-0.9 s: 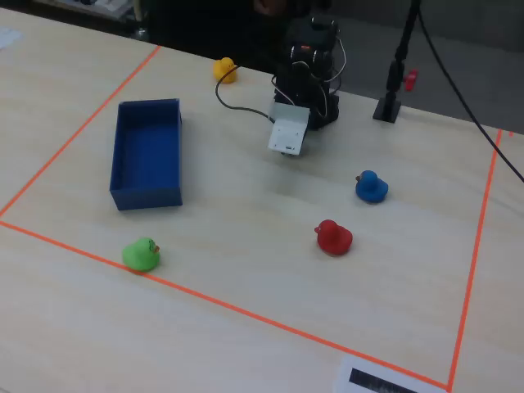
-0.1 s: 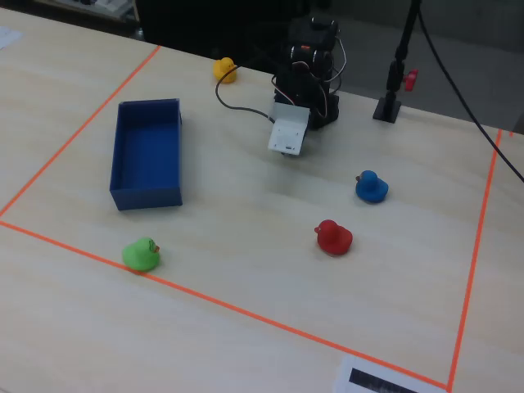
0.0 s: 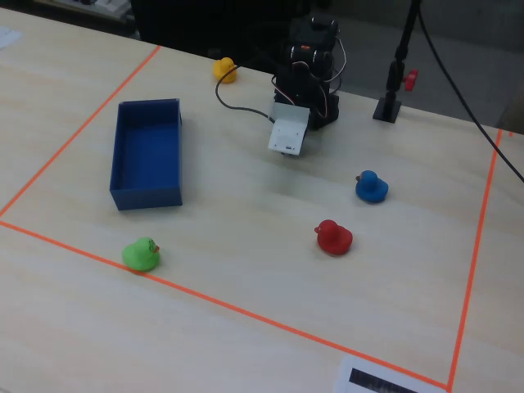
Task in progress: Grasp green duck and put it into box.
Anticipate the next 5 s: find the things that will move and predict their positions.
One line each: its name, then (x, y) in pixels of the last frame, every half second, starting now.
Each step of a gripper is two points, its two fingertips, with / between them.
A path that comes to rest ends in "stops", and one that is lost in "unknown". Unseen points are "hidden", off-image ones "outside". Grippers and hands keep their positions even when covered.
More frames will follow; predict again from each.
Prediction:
gripper: (287, 155)/(287, 155) (287, 155)/(287, 155) (287, 155)/(287, 155) (286, 154)/(287, 154) (277, 149)/(277, 149) (202, 168)/(212, 172) (117, 181)/(135, 191) (106, 226)/(131, 244) (109, 240)/(135, 261) (117, 242)/(145, 263) (123, 248)/(140, 259)

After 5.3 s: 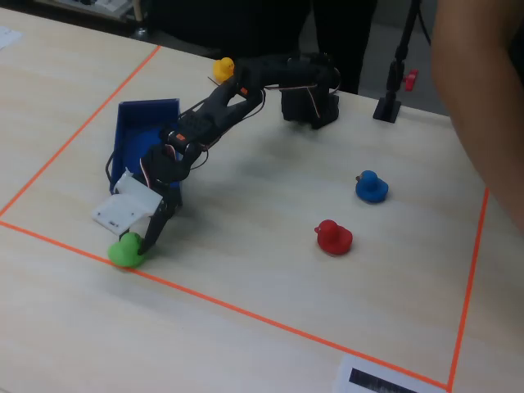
green duck: (127, 251) (124, 235) (125, 176) (136, 150) (147, 124) (148, 131) (149, 137) stops
gripper: (122, 247)/(133, 255) (121, 231)/(125, 235) (120, 170)/(124, 173) (117, 105)/(118, 109) (145, 122)/(147, 126) (143, 129)/(146, 134) (143, 122)/(148, 132) (217, 118)/(217, 118) (282, 158)/(282, 158) (286, 155)/(286, 155) (286, 155)/(287, 155)

